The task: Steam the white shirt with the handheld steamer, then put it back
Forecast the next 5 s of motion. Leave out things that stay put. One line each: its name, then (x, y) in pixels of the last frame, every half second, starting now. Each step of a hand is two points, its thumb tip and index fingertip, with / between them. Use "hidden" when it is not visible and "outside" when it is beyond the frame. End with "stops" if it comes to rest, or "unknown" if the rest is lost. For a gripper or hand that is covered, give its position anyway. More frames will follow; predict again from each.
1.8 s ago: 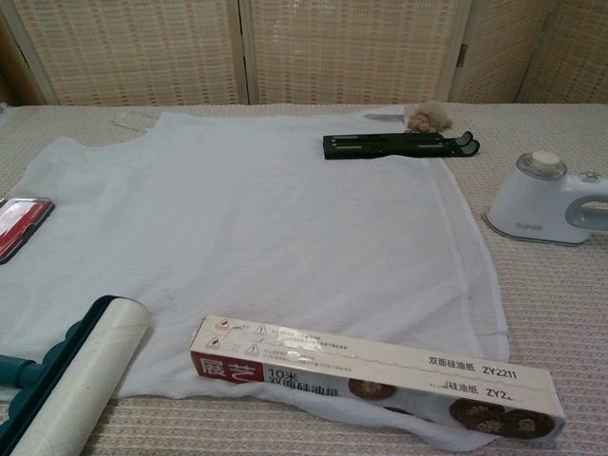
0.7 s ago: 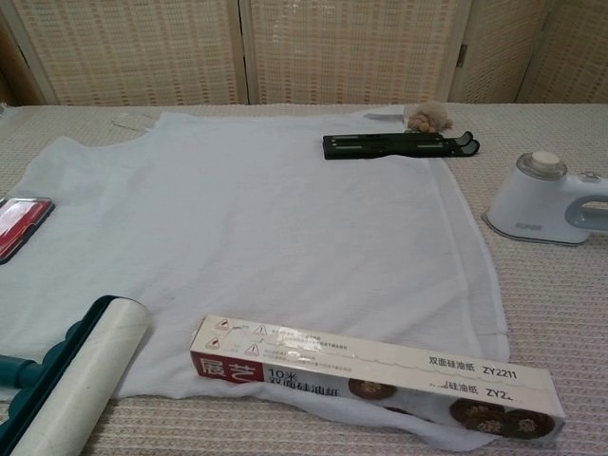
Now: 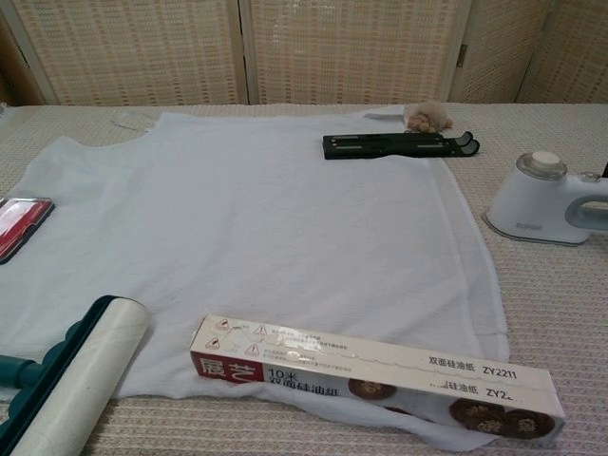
white handheld steamer: (579, 202) (575, 207) (569, 203) (560, 172) (505, 146) (431, 159) (388, 189) (424, 191) (427, 163) (392, 185) (369, 221)
left robot hand: outside outside outside outside (149, 192)/(185, 159) (201, 245)/(229, 215) (206, 265)/(234, 231) (205, 268)/(233, 233) (204, 264)/(232, 229) (201, 266)/(229, 230) (198, 268)/(227, 232)
right robot hand: outside outside (574, 209)/(565, 173) (567, 177)/(552, 139) (515, 147)/(499, 111) (442, 159)/(428, 124) (397, 187)/(385, 154) (431, 194)/(420, 159) (436, 163)/(423, 131) (402, 184)/(388, 153) (379, 220)/(363, 189)

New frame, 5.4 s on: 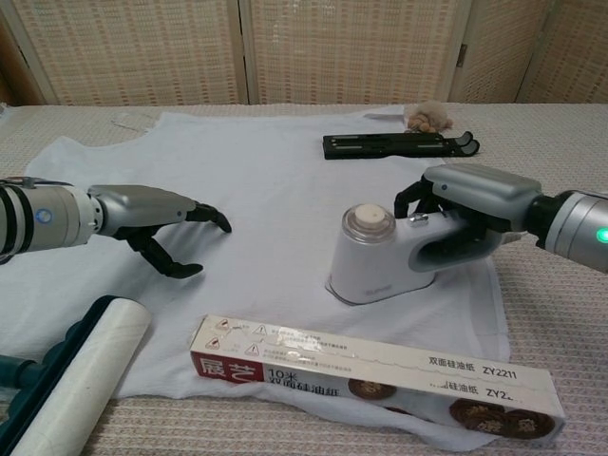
white handheld steamer: (407, 253) (417, 238) (395, 207) (399, 184) (407, 160) (367, 168) (426, 162) (500, 157) (573, 195) (576, 199) (576, 199)
left robot hand: (201, 267)/(230, 231) (203, 264)/(232, 228) (203, 263)/(231, 227) (200, 263)/(228, 226) (198, 261)/(226, 224) (196, 262)/(225, 225) (194, 257)/(222, 219) (188, 233)/(217, 192) (148, 203)/(179, 153) (92, 184)/(114, 121) outside
right robot hand: (419, 254)/(399, 218) (431, 236)/(410, 201) (406, 206)/(391, 174) (408, 185)/(396, 155) (416, 161)/(407, 131) (377, 166)/(370, 136) (435, 163)/(429, 132) (507, 158)/(500, 128) (587, 187)/(574, 152) (606, 157)/(589, 99) outside

